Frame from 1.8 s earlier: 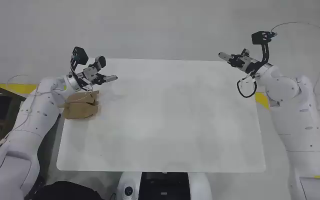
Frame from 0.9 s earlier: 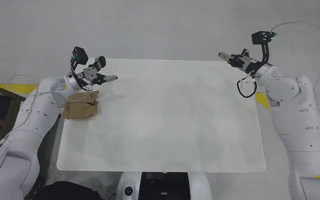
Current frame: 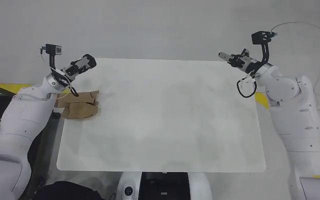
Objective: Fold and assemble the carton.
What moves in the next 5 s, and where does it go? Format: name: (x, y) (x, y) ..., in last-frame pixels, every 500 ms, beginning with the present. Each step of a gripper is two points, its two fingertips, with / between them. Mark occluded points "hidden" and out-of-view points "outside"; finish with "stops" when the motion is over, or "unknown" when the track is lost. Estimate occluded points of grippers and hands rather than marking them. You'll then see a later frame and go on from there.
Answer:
brown cardboard carton: (78, 104) (78, 104) (78, 104) (78, 104) (78, 104) (78, 104) (78, 104) (78, 104) (78, 98) (78, 85) (90, 75)
robot's left gripper: (94, 59)/(88, 59) (86, 61)/(75, 55) (86, 61)/(74, 54) (56, 68)/(33, 57) (24, 77)/outside (29, 96)/(13, 84) (47, 106)/(42, 93) (57, 106)/(58, 96) (60, 99)/(60, 98) (52, 83)/(51, 83) (65, 59)/(65, 59)

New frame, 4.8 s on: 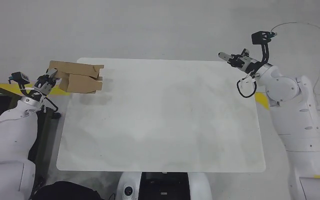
brown cardboard carton: (78, 77) (107, 72) (132, 71) (142, 82) (143, 86) (146, 96) (149, 102) (152, 105) (156, 110) (159, 115) (164, 117)
robot's left gripper: (56, 69)/(56, 68) (80, 49)/(80, 49) (119, 53)/(119, 53) (129, 61)/(129, 61) (130, 61)/(130, 61) (134, 68)/(134, 68) (149, 82)/(149, 82) (153, 85)/(153, 85) (153, 83)/(153, 83) (159, 89)/(159, 89) (167, 91)/(167, 91)
robot's right gripper: (218, 55)/(238, 53) (218, 55)/(238, 53) (218, 55)/(238, 53) (218, 55)/(238, 53) (218, 55)/(238, 53) (213, 60)/(233, 57) (196, 81)/(209, 80) (179, 103)/(187, 101) (178, 100)/(184, 101) (178, 109)/(177, 109) (175, 108)/(172, 110)

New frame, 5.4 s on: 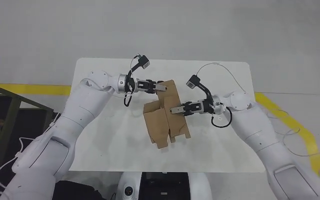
brown cardboard carton: (166, 115) (166, 111) (172, 97) (182, 85) (190, 84) (191, 83) (190, 81) (184, 92) (178, 107) (175, 114) (176, 114)
robot's left gripper: (167, 89)/(167, 89) (166, 86)/(166, 85) (151, 76)/(148, 70) (162, 83)/(161, 78) (173, 89)/(174, 83) (177, 86)/(178, 83) (177, 83)/(177, 83) (169, 90)/(170, 90) (162, 103)/(163, 103) (163, 110)/(163, 110) (164, 111)/(164, 111)
robot's right gripper: (171, 111)/(170, 112) (170, 111)/(170, 111) (178, 97)/(178, 97) (189, 84)/(189, 85) (195, 84)/(195, 84) (194, 82)/(194, 82) (199, 80)/(195, 83) (219, 85)/(208, 91) (210, 104)/(204, 108) (201, 109)/(195, 112) (196, 113)/(192, 114)

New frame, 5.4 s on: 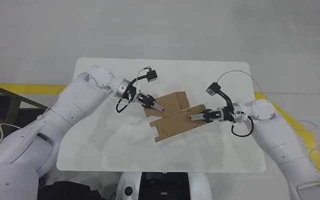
brown cardboard carton: (177, 115) (176, 114) (178, 109) (181, 102) (181, 103) (180, 104) (179, 104) (177, 105) (176, 105) (175, 104) (174, 103)
robot's left gripper: (164, 111)/(164, 111) (164, 110)/(164, 110) (160, 96)/(160, 92) (156, 85)/(149, 79) (160, 92)/(155, 85) (161, 92)/(155, 85) (163, 92)/(156, 85) (164, 93)/(160, 86) (164, 94)/(163, 89) (164, 95)/(165, 93) (164, 93)/(164, 93)
robot's right gripper: (191, 118)/(189, 118) (188, 120)/(188, 120) (190, 117)/(190, 117) (195, 112)/(194, 112) (192, 114)/(192, 114) (192, 112)/(192, 112) (190, 113)/(190, 113) (188, 113)/(188, 113) stops

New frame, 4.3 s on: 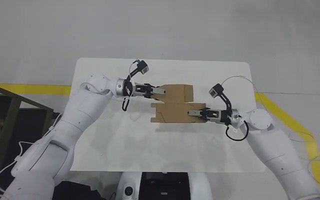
robot's left gripper: (165, 94)/(165, 92) (165, 95)/(165, 93) (165, 92)/(165, 92) (166, 95)/(166, 95) (168, 99)/(168, 99) (170, 101)/(170, 101) (169, 100)/(169, 100) (169, 99)/(169, 99) (170, 100)/(170, 100) (167, 100)/(165, 95) (169, 100)/(164, 94)
robot's right gripper: (187, 113)/(187, 113) (188, 112)/(188, 112) (188, 111)/(188, 111) (207, 102)/(203, 103) (193, 106)/(187, 105) (188, 103)/(182, 103) (186, 100)/(181, 102) (182, 100)/(179, 101) (180, 101)/(180, 101) (180, 102)/(180, 102) (178, 102)/(178, 102)

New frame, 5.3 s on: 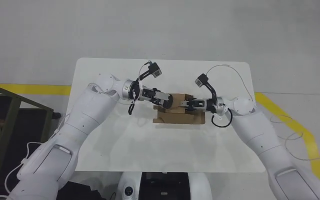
brown cardboard carton: (178, 109) (177, 109) (181, 107) (177, 110) (172, 114) (170, 115) (176, 106) (183, 97) (185, 96) (185, 95) (183, 93)
robot's left gripper: (172, 103)/(169, 97) (173, 103)/(172, 101) (170, 102)/(166, 97) (163, 98)/(159, 92) (162, 96)/(158, 89) (164, 95)/(161, 90) (162, 96)/(159, 90) (168, 102)/(165, 97) (174, 108)/(171, 103) (173, 108)/(170, 102) (176, 113)/(171, 107)
robot's right gripper: (175, 104)/(175, 104) (173, 105)/(173, 105) (178, 102)/(178, 102) (176, 106)/(176, 106) (170, 111)/(170, 111) (168, 110)/(168, 110) (177, 98)/(177, 98) (181, 91)/(181, 91) (180, 89)/(180, 89) (184, 87)/(184, 87) (184, 83)/(184, 83)

